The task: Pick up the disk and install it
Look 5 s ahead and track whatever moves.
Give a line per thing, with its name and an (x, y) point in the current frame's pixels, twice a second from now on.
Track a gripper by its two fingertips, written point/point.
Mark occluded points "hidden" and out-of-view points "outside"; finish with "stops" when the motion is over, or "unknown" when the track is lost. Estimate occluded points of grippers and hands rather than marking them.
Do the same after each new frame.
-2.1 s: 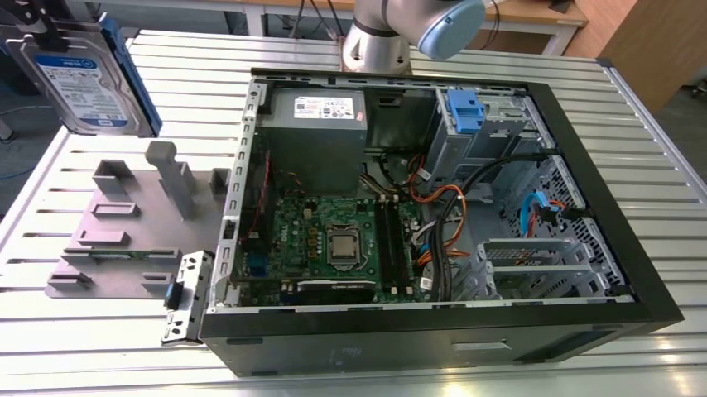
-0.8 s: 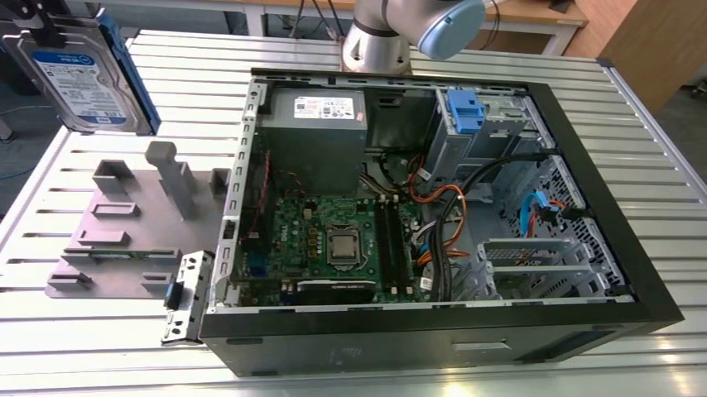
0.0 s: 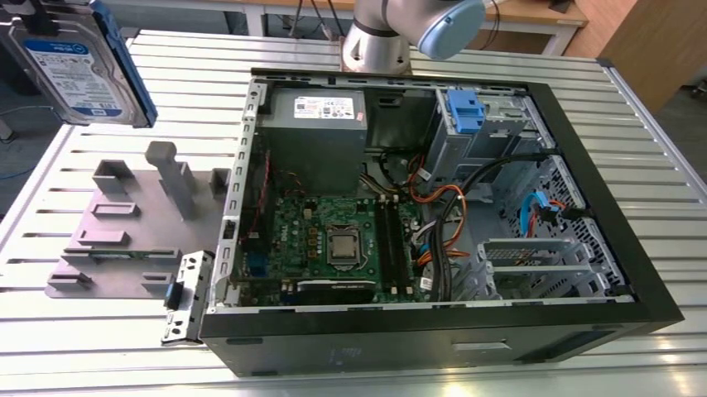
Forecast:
hard disk in blue caddy: (78, 69) (74, 62) (69, 54) (65, 47) (61, 39) (58, 34) (55, 28) (54, 26) (56, 25) (60, 25) (66, 26)
gripper: (64, 20)/(53, 35) (60, 13)/(49, 27) (54, 2)/(42, 17) outside/(34, 4) outside outside outside outside outside outside outside

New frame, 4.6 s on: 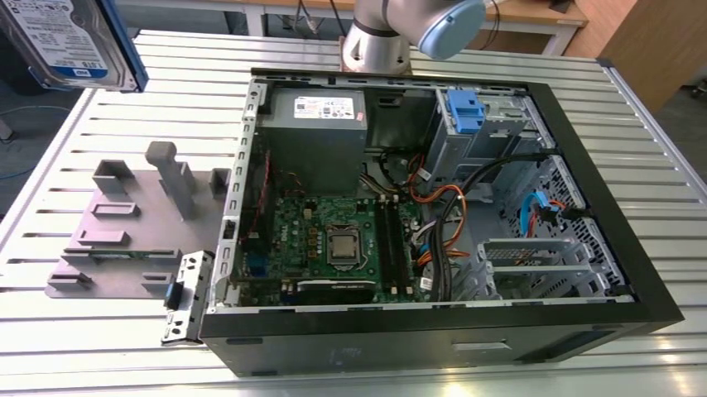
hard disk in blue caddy: (61, 25) (68, 26) (77, 26) (86, 26) (94, 27) (101, 27) (109, 28) (116, 28) (122, 28) stops

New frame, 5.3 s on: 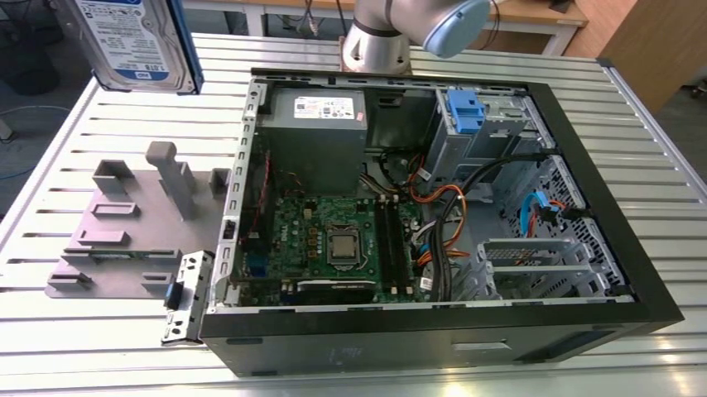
hard disk in blue caddy: (126, 28) (134, 28) (141, 28) (150, 29) (161, 29) (172, 29) (182, 30) (189, 30) (196, 30) (204, 31) (211, 31)

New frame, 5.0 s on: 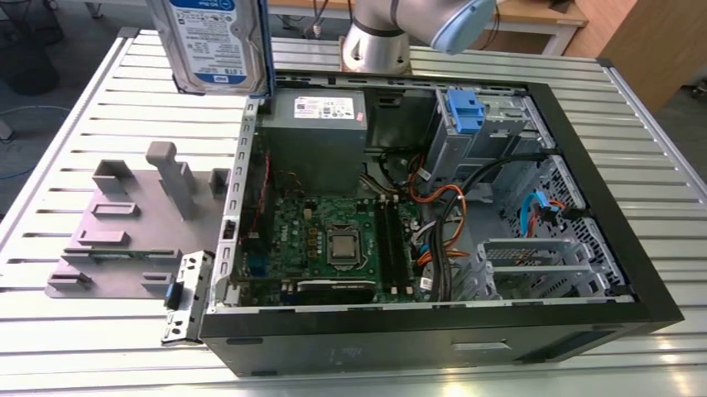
hard disk in blue caddy: (211, 31) (218, 31) (224, 31) (230, 31) (237, 31) (243, 32) (249, 32) (255, 32) (262, 32) (269, 32) (277, 33)

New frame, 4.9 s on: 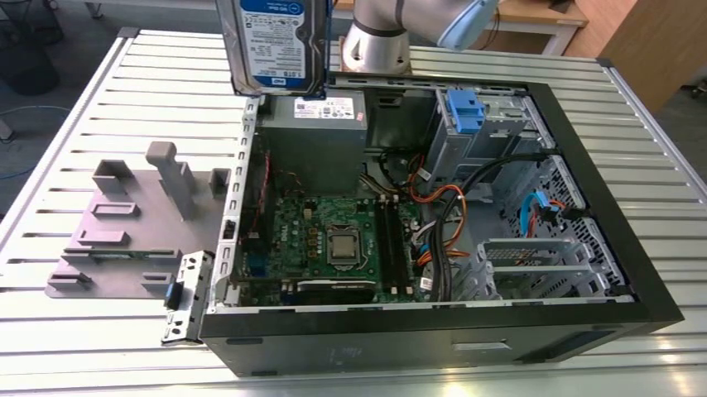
hard disk in blue caddy: (275, 33) (285, 33) (294, 33) (304, 34) (315, 35) (326, 35) (336, 35) (347, 36) (358, 36) (370, 37) (383, 38)
gripper: outside outside outside outside outside outside outside outside outside outside outside/(392, 0)

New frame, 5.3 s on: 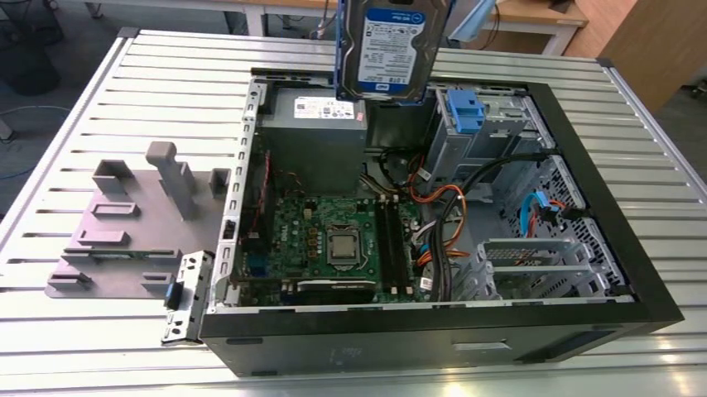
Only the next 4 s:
hard disk in blue caddy: (390, 39) (395, 39) (403, 40) (406, 40) (408, 41) (409, 43) (409, 45) stops
gripper: outside/(399, 1) outside/(403, 1) outside/(415, 2) outside/(419, 3) outside/(420, 3) outside/(420, 4) outside/(421, 6) stops

